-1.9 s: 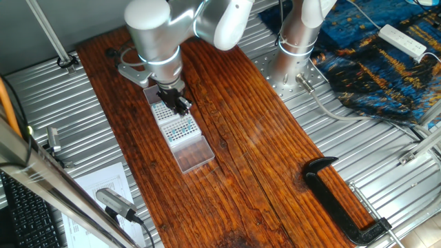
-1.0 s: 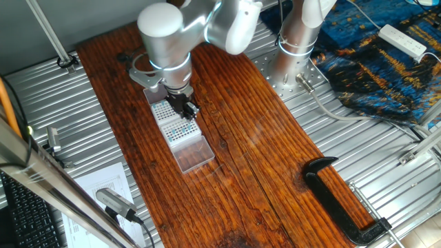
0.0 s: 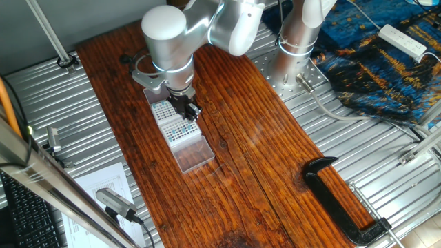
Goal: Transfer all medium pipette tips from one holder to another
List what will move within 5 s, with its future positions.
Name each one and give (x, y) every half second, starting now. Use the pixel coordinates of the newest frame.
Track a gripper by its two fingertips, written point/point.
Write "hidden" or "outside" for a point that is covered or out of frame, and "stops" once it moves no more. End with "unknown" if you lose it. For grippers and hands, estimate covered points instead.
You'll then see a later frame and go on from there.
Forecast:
blue pipette tip: (187, 122) (187, 122) (187, 122) (186, 121) (183, 118) (178, 114) (166, 102) (163, 100) stops
gripper: (190, 121)/(185, 118) (190, 122)/(185, 119) (190, 122)/(186, 120) (188, 121)/(187, 121) (187, 116)/(186, 115) (178, 112)/(177, 112) (167, 101)/(166, 101) (162, 99)/(160, 98) stops

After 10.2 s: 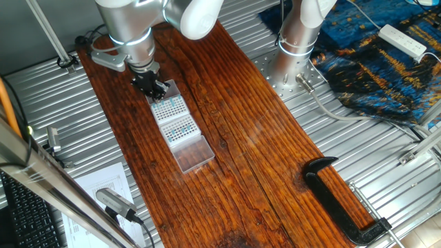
gripper: (156, 101)/(154, 101) (156, 102)/(155, 101) (157, 102)/(156, 101) (158, 102)/(156, 101) (160, 102)/(155, 101) (158, 102)/(155, 101) (159, 103)/(159, 103) (169, 114)/(169, 114) (176, 118)/(176, 118) (178, 123)/(178, 123) (181, 126)/(179, 124)

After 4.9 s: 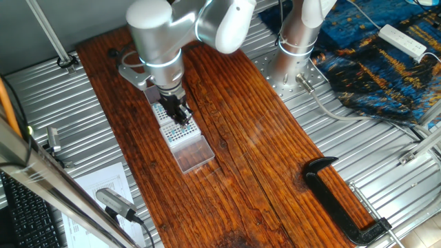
blue pipette tip: (183, 130) (183, 130) (183, 130) (183, 130) (182, 128) (182, 125) (179, 118) (179, 110) (179, 104) stops
gripper: (181, 126)/(179, 124) (184, 129)/(180, 126) (184, 130)/(180, 126) (184, 131)/(180, 128) (182, 129)/(181, 128) (181, 122)/(180, 121) (178, 116)/(177, 116) (176, 106)/(175, 105) (177, 98)/(176, 98) (178, 100)/(177, 100) (180, 101)/(179, 100)

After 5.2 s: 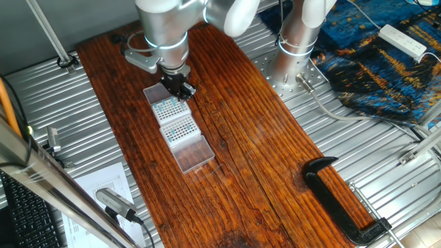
gripper: (180, 101)/(179, 100) (182, 99)/(181, 98) (182, 99)/(180, 98) (182, 100)/(180, 100) (182, 101)/(180, 100) (182, 102)/(180, 101) (179, 104)/(174, 102) (173, 117)/(168, 114) (167, 124)/(162, 122) (171, 130)/(166, 128) (172, 132)/(167, 129)

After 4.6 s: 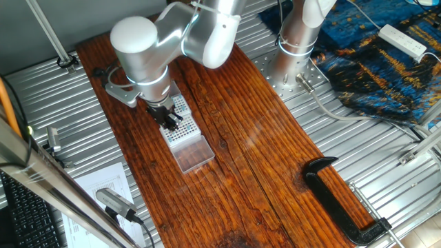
blue pipette tip: (174, 132) (174, 132) (174, 131) (173, 131) (172, 130) (170, 124) (166, 114) (166, 107) (169, 106) stops
gripper: (171, 131)/(166, 128) (172, 132)/(168, 130) (173, 134)/(168, 131) (171, 132)/(170, 132) (170, 129)/(169, 128) (169, 123)/(168, 122) (164, 114)/(163, 113) (167, 104)/(165, 104) stops

